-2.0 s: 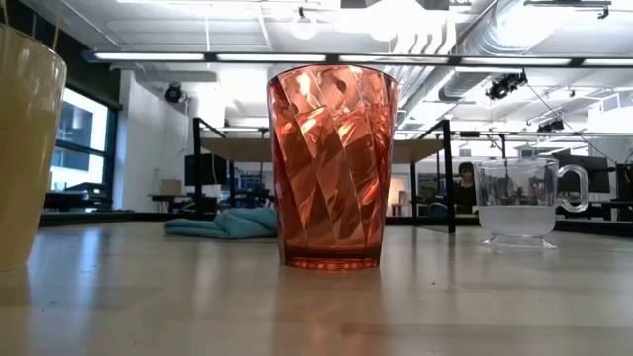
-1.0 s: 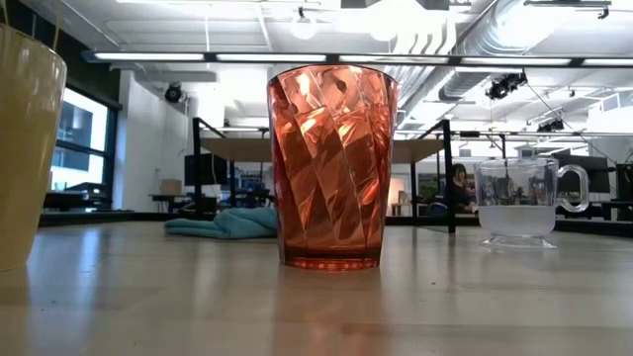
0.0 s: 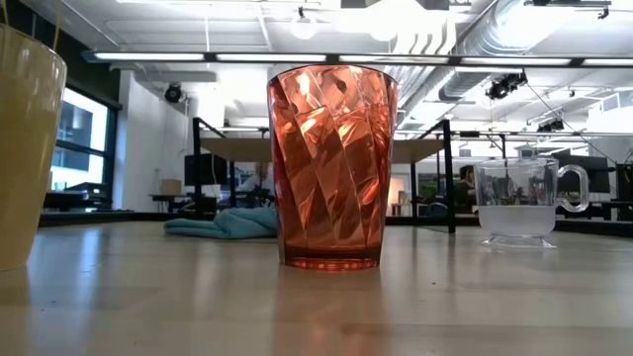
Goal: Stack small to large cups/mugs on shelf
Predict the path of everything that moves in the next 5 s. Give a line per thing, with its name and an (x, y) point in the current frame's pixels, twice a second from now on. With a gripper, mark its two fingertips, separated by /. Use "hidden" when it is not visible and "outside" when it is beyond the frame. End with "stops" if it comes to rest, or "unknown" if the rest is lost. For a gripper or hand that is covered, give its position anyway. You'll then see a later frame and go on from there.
robot's right gripper: outside outside outside outside outside outside outside outside outside outside (492, 1)/(487, 18)

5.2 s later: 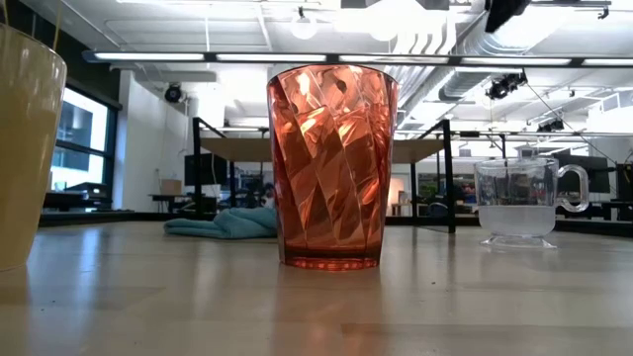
clear glass mug: (523, 201) (523, 201) (523, 201) (523, 201) (523, 201) (524, 201) (520, 193) (509, 174) (479, 145) (437, 111) (395, 76)
robot's left gripper: outside outside outside outside outside outside outside outside outside (187, 22)/(187, 22) (183, 19)/(183, 19)
robot's right gripper: (495, 18)/(490, 34) (529, 92)/(525, 102) (523, 125)/(522, 133) (528, 138)/(532, 145) (523, 172)/(527, 175) (524, 177)/(527, 179) (526, 179)/(526, 179) (522, 171)/(522, 171) (476, 100)/(476, 100) (451, 61)/(451, 61) (397, 61)/(397, 61)

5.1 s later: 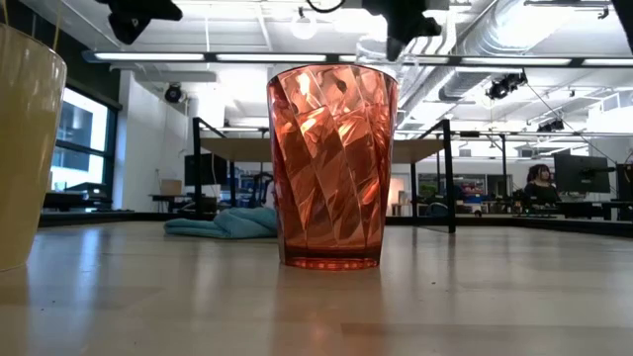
clear glass mug: (387, 69) (387, 89) (387, 107) (387, 117) stops
robot's right gripper: (390, 62)/(390, 62) (397, 83)/(397, 83) (398, 100)/(398, 100) (398, 109)/(398, 109) (398, 109)/(398, 109) (395, 108)/(399, 109) (396, 102)/(402, 104) (392, 65)/(399, 71) outside outside (378, 18)/(384, 35)

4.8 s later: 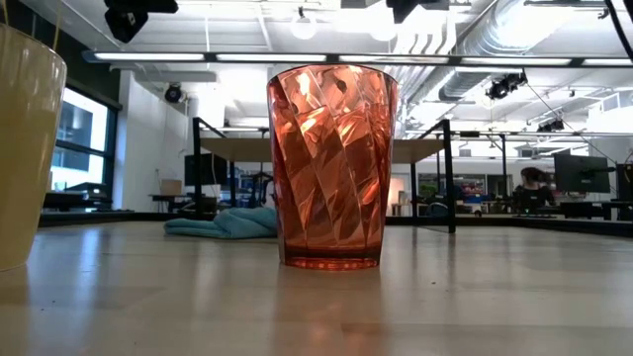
red translucent tumbler: (332, 165) (332, 165) (332, 165) (332, 165) (332, 165) (332, 165) (332, 165) (335, 165) (338, 165) (331, 127) (323, 89)
robot's left gripper: (177, 10)/(177, 10) (177, 10)/(177, 10) (156, 30)/(156, 30) (140, 7)/(140, 7) stops
robot's right gripper: (393, 9)/(399, 24) (373, 26)/(378, 44) (361, 43)/(366, 61) (350, 73)/(359, 87) (345, 92)/(355, 104) (345, 116)/(354, 123) (350, 131)/(359, 138) (352, 141)/(359, 147) (355, 142)/(356, 142) (353, 92)/(353, 92) (342, 76)/(342, 76)

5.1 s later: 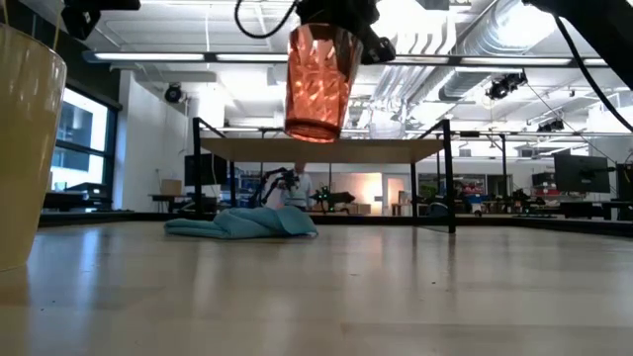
red translucent tumbler: (321, 81) (326, 86) (332, 75) (330, 78) (329, 85) (332, 92) (337, 98) stops
robot's left gripper: (141, 8)/(141, 7) (142, 9)/(142, 9) (147, 6)/(147, 6) (166, 12)/(166, 12) (183, 13)/(183, 13) (191, 13)/(191, 13) stops
robot's right gripper: (341, 78)/(341, 78) (344, 83)/(344, 83) (351, 73)/(351, 73) (347, 74)/(347, 74) (348, 83)/(348, 83) (349, 87)/(349, 87) (353, 94)/(353, 94) stops

